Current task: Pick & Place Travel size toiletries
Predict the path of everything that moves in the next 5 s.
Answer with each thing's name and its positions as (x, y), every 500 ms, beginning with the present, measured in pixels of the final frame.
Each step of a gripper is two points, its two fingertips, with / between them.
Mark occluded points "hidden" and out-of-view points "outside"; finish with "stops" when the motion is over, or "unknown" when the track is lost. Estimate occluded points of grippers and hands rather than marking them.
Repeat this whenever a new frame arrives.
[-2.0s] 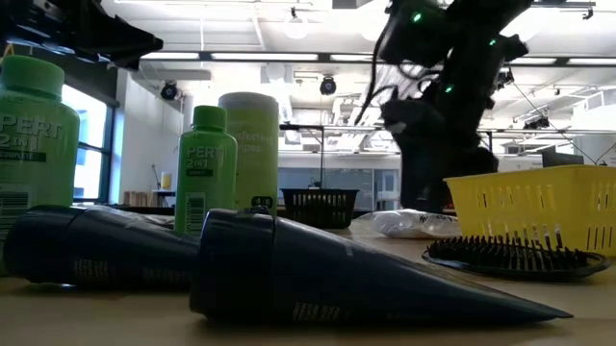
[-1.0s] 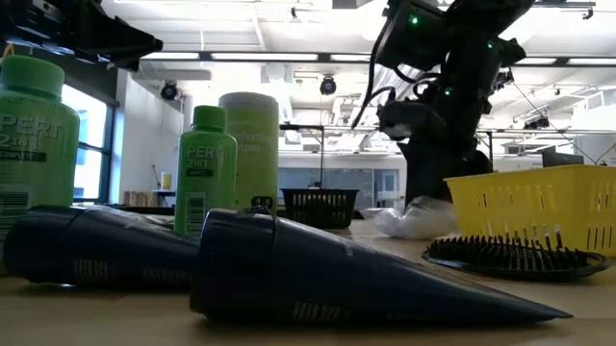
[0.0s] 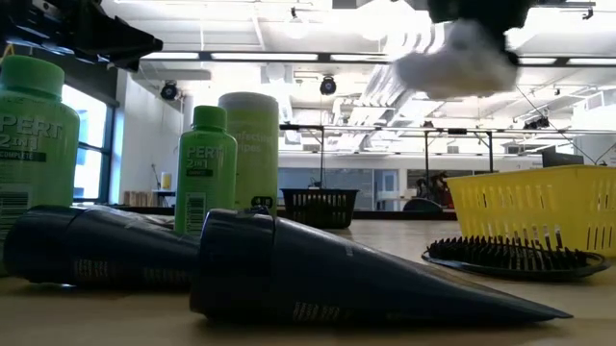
robot's right gripper: (441, 65)/(441, 66) (609, 46)/(609, 47) outside outside outside outside outside (489, 33)/(496, 50) (421, 78)/(435, 87) (365, 85)/(375, 91) (341, 91)/(350, 97)

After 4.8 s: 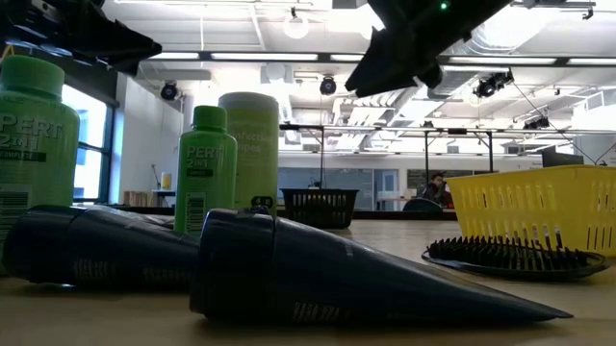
yellow plastic basket: (542, 210) (542, 210) (542, 210) (542, 210) (541, 210) (539, 210) (536, 210) (510, 210) (484, 210) (463, 210) (462, 210)
robot's left gripper: (160, 49)/(153, 45) (157, 57)/(150, 53) (157, 58)/(151, 53) (157, 58)/(150, 53) (157, 58)/(150, 53) (157, 58)/(150, 53) (157, 58)/(150, 53) (156, 60)/(150, 55) stops
robot's right gripper: (348, 89)/(357, 94) (338, 94)/(344, 102) (332, 76)/(337, 91) (385, 115)/(387, 120) (518, 162)/(518, 162) (551, 212)/(551, 212) (501, 221)/(501, 221) (467, 208)/(467, 208) (448, 206)/(448, 206) (456, 208)/(456, 208) (475, 202)/(475, 202)

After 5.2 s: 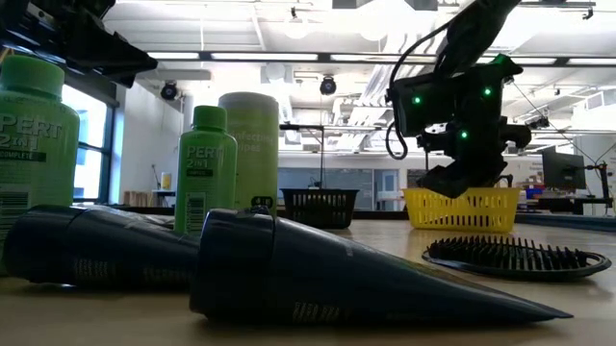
robot's right gripper: (477, 200)/(477, 200) (492, 202)/(492, 201) (485, 174)/(485, 174) (504, 192)/(504, 192) (506, 195)/(506, 195) (505, 187)/(505, 186) (519, 202)/(519, 202) (449, 193)/(449, 193) (437, 194)/(437, 194) (440, 160)/(440, 160) (490, 152)/(490, 152)

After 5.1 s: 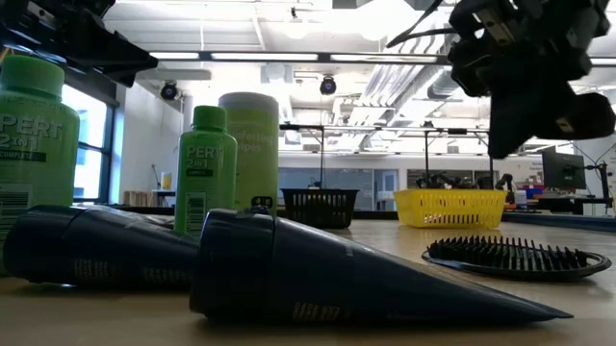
black oval hairbrush: (515, 259) (515, 259) (515, 259) (500, 262) (490, 264) (482, 264) stops
robot's left gripper: (156, 62)/(149, 57) (156, 62)/(149, 57) (156, 61)/(149, 57) (156, 61)/(149, 57) (156, 62)/(149, 57) (156, 62)/(149, 57) (156, 61)/(149, 57) (156, 58)/(150, 52) (178, 54)/(172, 45) (197, 63)/(191, 53) (180, 25)/(171, 13)
robot's right gripper: (495, 158)/(495, 158) (487, 151)/(514, 175) (505, 221)/(537, 247) (495, 249)/(517, 266) (486, 253)/(486, 253) (455, 224)/(455, 224) (450, 167)/(450, 167) (456, 166)/(456, 167) (403, 142)/(403, 143) (375, 99)/(375, 99) (370, 85)/(370, 85)

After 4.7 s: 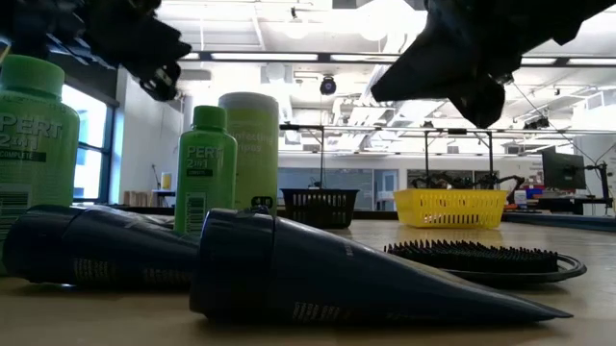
robot's left gripper: (189, 50)/(181, 40) outside (204, 17)/(194, 4) (264, 27)/(258, 15) (319, 67)/(317, 56) (345, 105)/(344, 96) (376, 148)/(377, 142) (386, 183)/(387, 180) (388, 196)/(389, 193) (383, 213)/(384, 212) (384, 233)/(384, 233)
robot's right gripper: (374, 95)/(375, 95) (367, 86)/(367, 87) (369, 83)/(369, 84) (427, 111)/(427, 111) (562, 153)/(562, 153) outside (601, 122)/(601, 122) outside (614, 114)/(614, 114) stops

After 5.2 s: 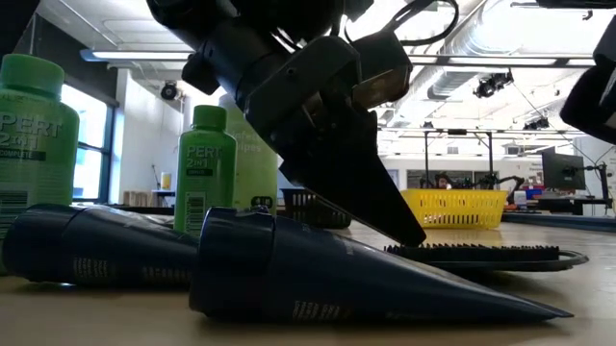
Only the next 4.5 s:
robot's right gripper: (611, 106)/(611, 106) (532, 118)/(539, 144) (564, 184)/(588, 217) outside outside outside (542, 147)/(553, 162) (547, 187)/(577, 224) (543, 239)/(567, 275) (522, 246)/(528, 256)

